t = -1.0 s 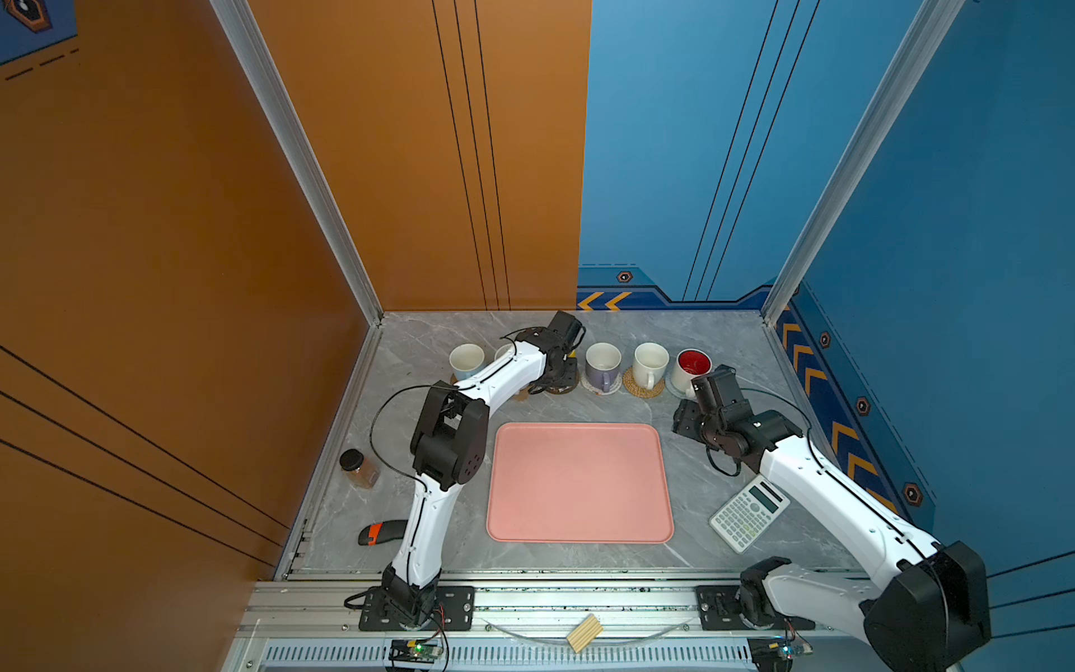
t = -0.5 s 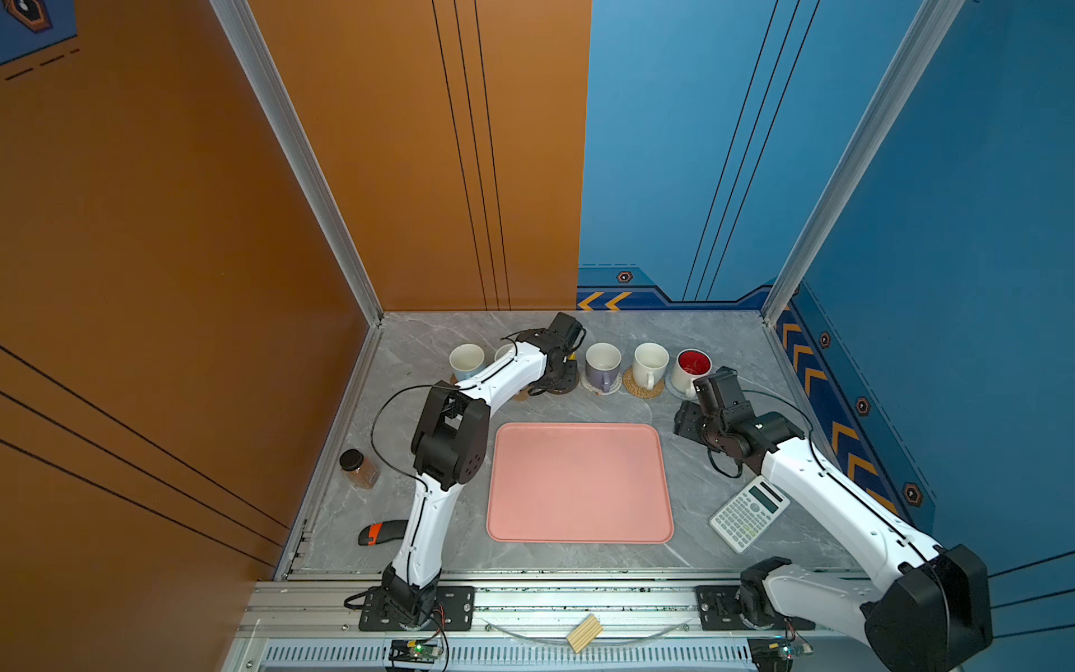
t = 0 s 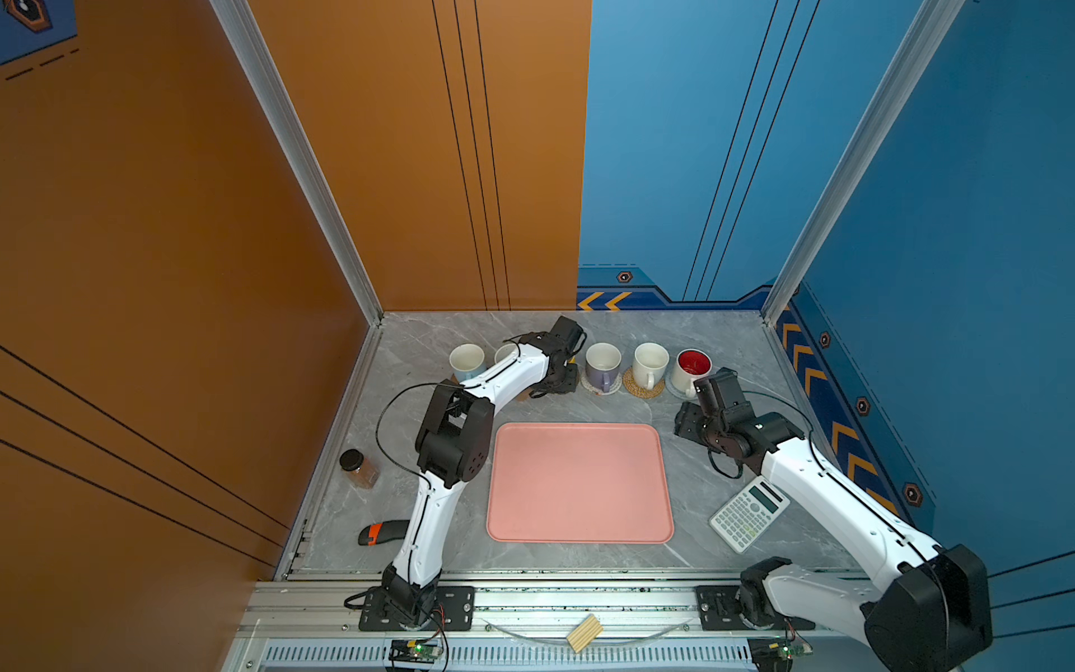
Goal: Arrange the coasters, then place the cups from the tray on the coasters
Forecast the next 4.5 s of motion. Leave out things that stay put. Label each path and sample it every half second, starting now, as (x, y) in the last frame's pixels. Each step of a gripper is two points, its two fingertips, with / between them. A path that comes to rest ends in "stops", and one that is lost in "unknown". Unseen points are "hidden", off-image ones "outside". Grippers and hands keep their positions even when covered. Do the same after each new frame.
robot's left gripper: (557, 386)/(562, 387) (557, 386)/(562, 387) (555, 387)/(565, 387) (551, 374)/(568, 376) (509, 343)/(547, 350) (419, 389)/(464, 385) (398, 417)/(441, 407) (415, 419)/(456, 415) (414, 404)/(455, 400) (415, 410)/(455, 405)
robot's right gripper: (679, 419)/(708, 429) (680, 419)/(709, 429) (680, 419)/(709, 429) (686, 415)/(718, 425) (699, 386)/(744, 395) (700, 405)/(743, 408) stops

